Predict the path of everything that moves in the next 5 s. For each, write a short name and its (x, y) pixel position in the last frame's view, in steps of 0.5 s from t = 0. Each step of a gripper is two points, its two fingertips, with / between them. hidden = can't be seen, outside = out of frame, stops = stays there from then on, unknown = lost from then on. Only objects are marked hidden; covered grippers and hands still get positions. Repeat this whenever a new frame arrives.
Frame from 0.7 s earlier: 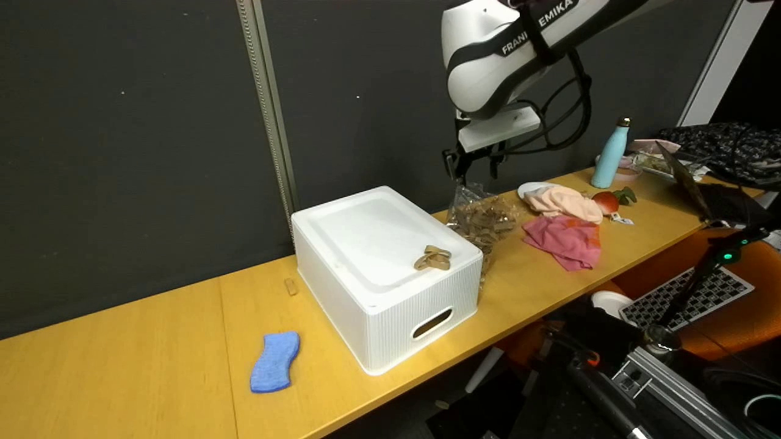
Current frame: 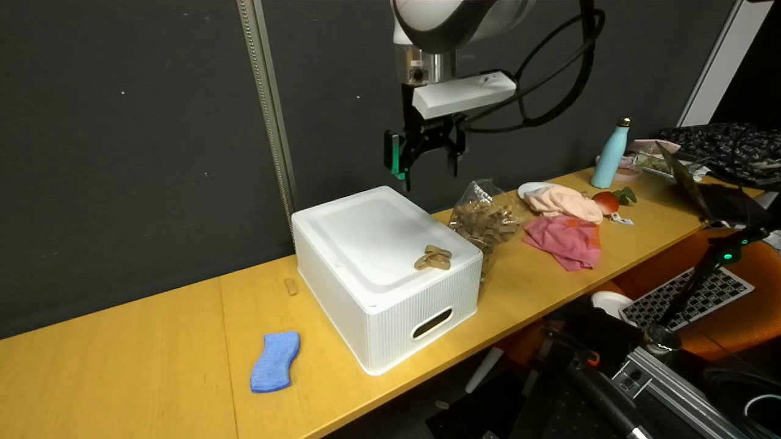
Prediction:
small pile of brown wooden pieces: (433, 259) (433, 259) (433, 259) (433, 259) (436, 259) (436, 258) (441, 239) (458, 194) (491, 170) (506, 184) (505, 199)
gripper: (452, 174)/(410, 188) (443, 216)/(402, 235) (449, 240)/(410, 260) (456, 243)/(419, 263) (457, 249)/(423, 266) (443, 256)/(429, 262) (435, 250)/(433, 251) (456, 190)/(454, 191) (493, 165)/(491, 165) (507, 179)/(506, 179) (507, 197)/(505, 198)

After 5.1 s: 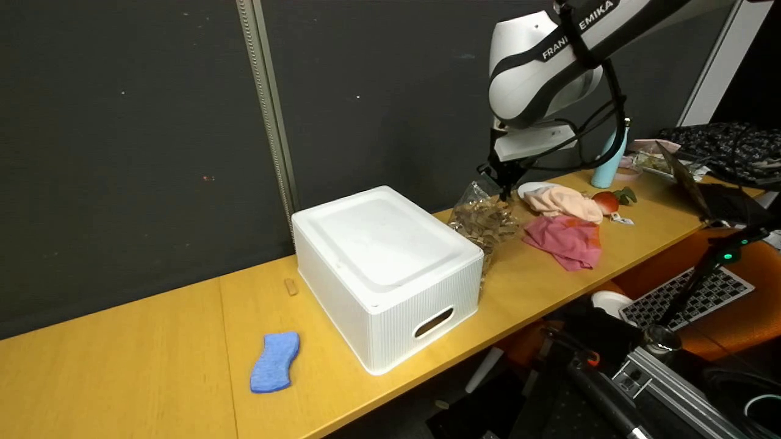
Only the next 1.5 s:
small pile of brown wooden pieces: (505, 201) (499, 206) (494, 211) (493, 212)
gripper: (506, 198)/(505, 198) (497, 197)/(495, 198) (501, 187)/(483, 191) (504, 163)/(467, 168)

